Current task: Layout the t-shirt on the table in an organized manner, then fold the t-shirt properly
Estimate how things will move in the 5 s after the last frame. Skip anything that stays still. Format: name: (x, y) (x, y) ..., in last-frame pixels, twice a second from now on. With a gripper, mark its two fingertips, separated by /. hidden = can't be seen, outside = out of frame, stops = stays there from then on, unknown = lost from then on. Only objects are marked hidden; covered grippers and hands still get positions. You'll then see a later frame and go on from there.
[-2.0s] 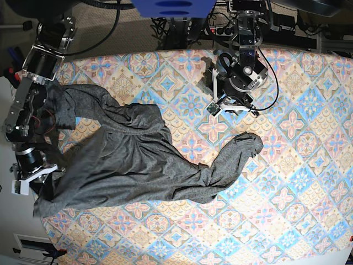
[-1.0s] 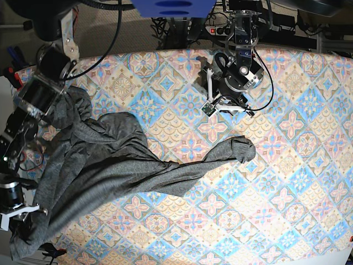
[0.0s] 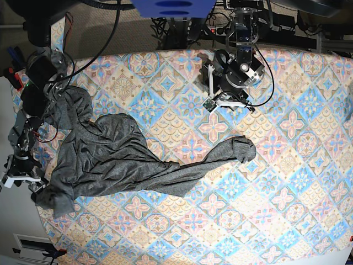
grey t-shirt: (116, 155) (116, 155) (116, 155) (116, 155) (116, 155) (118, 152) (127, 145) (145, 134) (157, 129) stops
robot's left gripper: (215, 110)/(206, 102) (182, 139)/(175, 129) (140, 129)/(137, 113) (132, 132)/(128, 116) (124, 121)/(124, 120) (129, 100)/(129, 98) (175, 102)/(174, 101) (233, 100)/(232, 100) (252, 101)/(251, 100) (251, 100)/(250, 100) (249, 100)/(248, 99)
robot's right gripper: (41, 197)/(26, 183) (27, 193)/(7, 180) (29, 177)/(10, 164) (32, 177)/(12, 165) (35, 172)/(14, 161) (35, 170)/(14, 159) (41, 166)/(20, 155) (48, 162)/(27, 153) (61, 154)/(58, 153) (108, 146)/(98, 146) (110, 138)/(98, 138)

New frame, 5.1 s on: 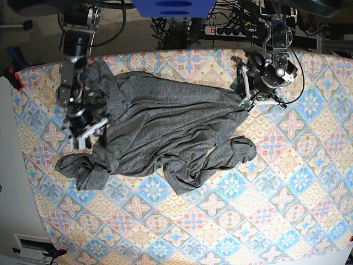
robot's right gripper: (105, 140)/(94, 141) (96, 167)/(84, 167) (73, 170)/(61, 167) (92, 171)/(80, 168) (110, 156)/(99, 154) (106, 186)/(95, 183) (108, 172)/(98, 169) (102, 171)/(92, 168) (101, 158)/(91, 155) (98, 165)/(87, 163) (113, 166)/(102, 166)

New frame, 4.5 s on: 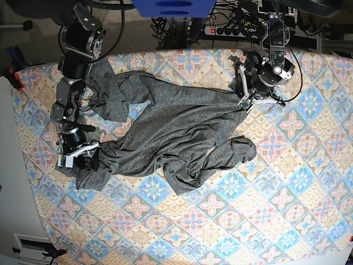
grey t-shirt: (161, 129) (161, 129) (161, 129) (161, 129) (161, 130) (160, 131) (152, 131) (142, 131) (136, 141) (142, 180) (144, 208)
robot's left gripper: (243, 98)/(242, 97) (243, 98)/(242, 97) (243, 98)/(242, 97) (243, 98)/(242, 97) (243, 98)/(242, 97) (243, 98)/(242, 97) (240, 98)/(239, 98) (233, 120)/(233, 120) (227, 179)/(226, 179) (233, 245)/(232, 245) outside
robot's right gripper: (98, 165)/(87, 163) (113, 166)/(102, 166) (111, 166)/(100, 166) (113, 158)/(102, 156) (104, 158)/(103, 158) (86, 177)/(85, 177) (48, 157)/(47, 157) (36, 128)/(35, 128) (36, 159)/(34, 159) (46, 220)/(45, 220) (31, 258)/(30, 257)

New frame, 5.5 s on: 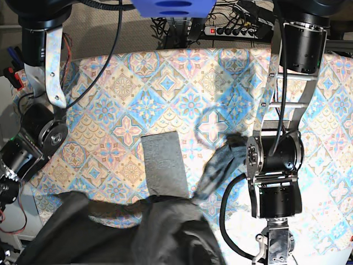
grey t-shirt: (146, 226) (146, 226) (145, 193) (143, 160) (144, 146) (143, 141) (143, 152) (144, 157) (144, 154) (143, 147) (141, 139)
robot's left gripper: outside outside (237, 241)/(236, 240) (231, 147)/(230, 146) (226, 93)/(225, 93) (235, 87)/(234, 87) (250, 141)/(249, 140) (243, 133)/(242, 133) (244, 136)/(244, 136) (246, 101)/(245, 100) (245, 87)/(245, 86)
robot's right gripper: outside outside (9, 223)/(8, 223) (33, 161)/(32, 161) (45, 125)/(44, 125) (46, 111)/(45, 110) (37, 143)/(36, 142) (54, 141)/(53, 140) (55, 151)/(54, 151) (42, 122)/(41, 122) (41, 104)/(40, 104)

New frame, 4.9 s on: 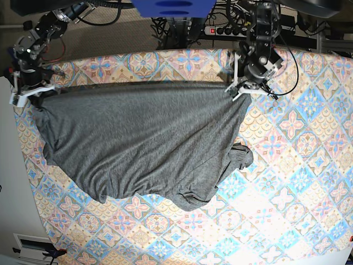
robot's left gripper: (245, 88)/(244, 87) (238, 106)/(238, 105) (240, 95)/(239, 95) (241, 104)/(234, 97) (236, 137)/(228, 132) (238, 128)/(231, 122) (258, 159)/(250, 155) (261, 172)/(248, 165) (244, 164)/(230, 158) (235, 161)/(222, 156) (239, 158)/(238, 157)
robot's right gripper: (42, 101)/(41, 101) (50, 113)/(49, 113) (51, 108)/(50, 108) (43, 116)/(36, 112) (42, 117)/(35, 114) (50, 121)/(42, 118) (51, 122)/(43, 118) (51, 121)/(43, 118) (51, 122)/(43, 118) (51, 118)/(44, 115) (52, 118)/(44, 115)

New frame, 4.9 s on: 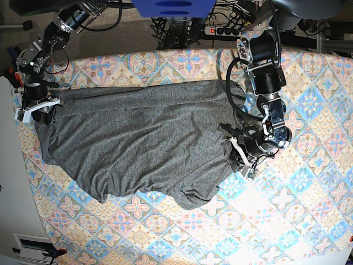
robot's left gripper: (234, 159)/(233, 159) (250, 156)/(237, 153) (249, 155)/(248, 155) (273, 157)/(272, 156) (299, 180)/(297, 180) (238, 219)/(237, 218) (145, 203)/(144, 202) (110, 192)/(109, 191) (97, 182)/(94, 176) (95, 171)/(89, 159) (135, 172)/(127, 160)
robot's right gripper: (51, 118)/(44, 115) (52, 119)/(44, 116) (66, 124)/(57, 122) (81, 117)/(73, 115) (79, 107)/(70, 105) (77, 105)/(68, 104) (77, 103)/(69, 102) (82, 104)/(74, 102) (84, 105)/(76, 103) (84, 104)/(76, 103) (74, 118)/(64, 116)

